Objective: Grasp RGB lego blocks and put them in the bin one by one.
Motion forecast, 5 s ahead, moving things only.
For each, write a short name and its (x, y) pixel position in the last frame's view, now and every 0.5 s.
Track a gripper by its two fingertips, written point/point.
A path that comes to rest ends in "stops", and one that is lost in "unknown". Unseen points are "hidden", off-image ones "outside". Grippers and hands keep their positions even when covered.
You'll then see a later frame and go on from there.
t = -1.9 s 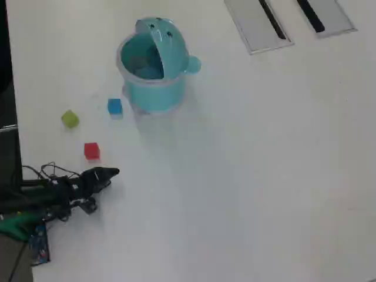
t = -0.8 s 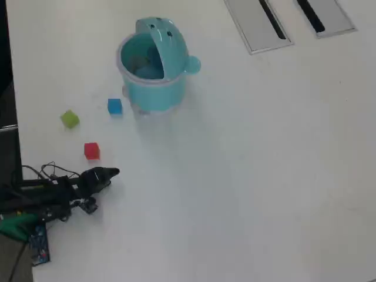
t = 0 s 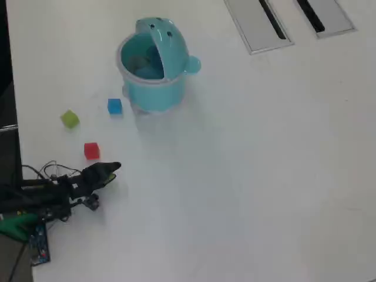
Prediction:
gripper: (121, 165)/(116, 173) (116, 150)/(119, 159) (95, 130)/(105, 140) (90, 128)/(102, 137) (85, 131)/(98, 139) (85, 131)/(98, 135) (87, 141)/(99, 143) (83, 145)/(95, 146) (84, 147)/(96, 148) (85, 149)/(96, 150) (85, 145)/(94, 146)

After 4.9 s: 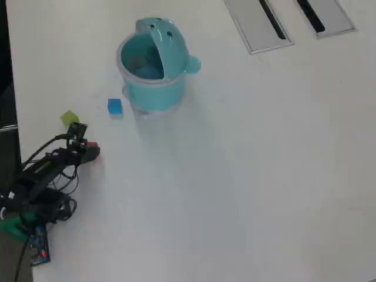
red block: (92, 150) (93, 131) (105, 99) (110, 66) (125, 61) (140, 61) (153, 77) stops
gripper: (86, 145)/(94, 147) (87, 127)/(96, 130) (99, 93)/(108, 98) (104, 59)/(114, 65) (128, 51)/(137, 57) (132, 51)/(141, 56) (128, 62)/(138, 67) (101, 68)/(112, 72) (85, 84)/(99, 88) (68, 101)/(82, 102) (66, 112)/(79, 109)

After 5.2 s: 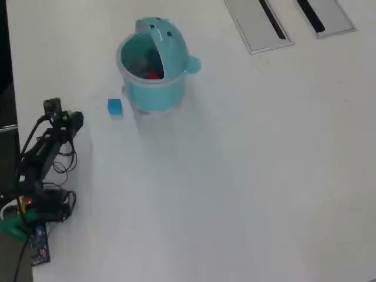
green block: (70, 119) (70, 119) (70, 119) (71, 115) (73, 109) (75, 102) (78, 74) (93, 55) (109, 48) hidden hidden
gripper: (63, 116)/(76, 113) (62, 118)/(75, 114) (64, 117)/(76, 113) (67, 117)/(77, 113) (67, 112)/(75, 110) (69, 99)/(78, 99) (72, 66)/(82, 68) (88, 47)/(98, 51) (115, 33)/(125, 38) (136, 39)/(145, 44) (124, 40)/(137, 45)

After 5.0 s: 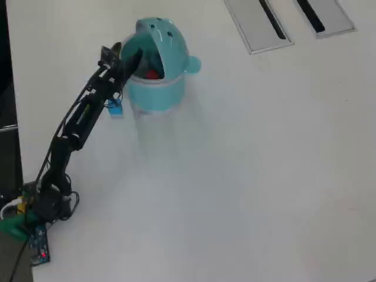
blue block: (115, 106) (115, 106) (115, 106) (115, 106) (115, 106) (115, 106) (116, 106) (117, 105) (116, 108) (112, 100) (110, 80)
gripper: (124, 40)/(137, 45) (103, 62)/(116, 67) (97, 79)/(111, 83) (98, 85)/(111, 86) (99, 95)/(111, 94) (103, 98)/(115, 97) (109, 101)/(121, 100) (113, 102)/(123, 102) (113, 104)/(121, 105) (108, 96)/(116, 96) (99, 77)/(108, 80)

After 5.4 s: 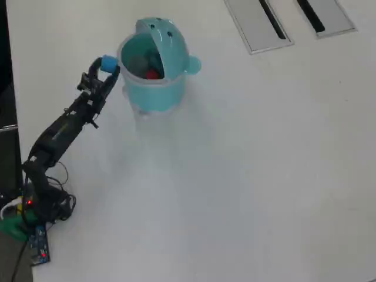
blue block: (109, 64) (132, 50) (147, 71) (153, 68) (156, 66) stops
gripper: (104, 56)/(113, 61) (128, 42)/(137, 47) (131, 44)/(142, 48) (123, 49)/(135, 54) (110, 63)/(122, 68) (102, 68)/(115, 73) (101, 79)/(115, 87) (102, 88)/(115, 97) (104, 101)/(117, 111) (97, 110)/(111, 120) (93, 124)/(105, 135)

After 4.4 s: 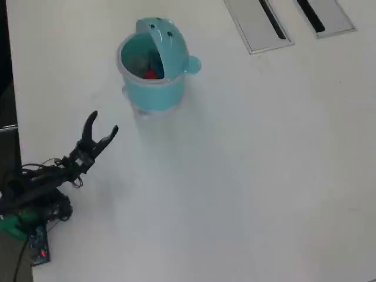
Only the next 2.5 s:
gripper: (101, 109)/(114, 119) (92, 121)/(105, 131) (94, 129)/(106, 140) (103, 138)/(114, 151) (117, 153)/(123, 165) (126, 170)/(124, 182)

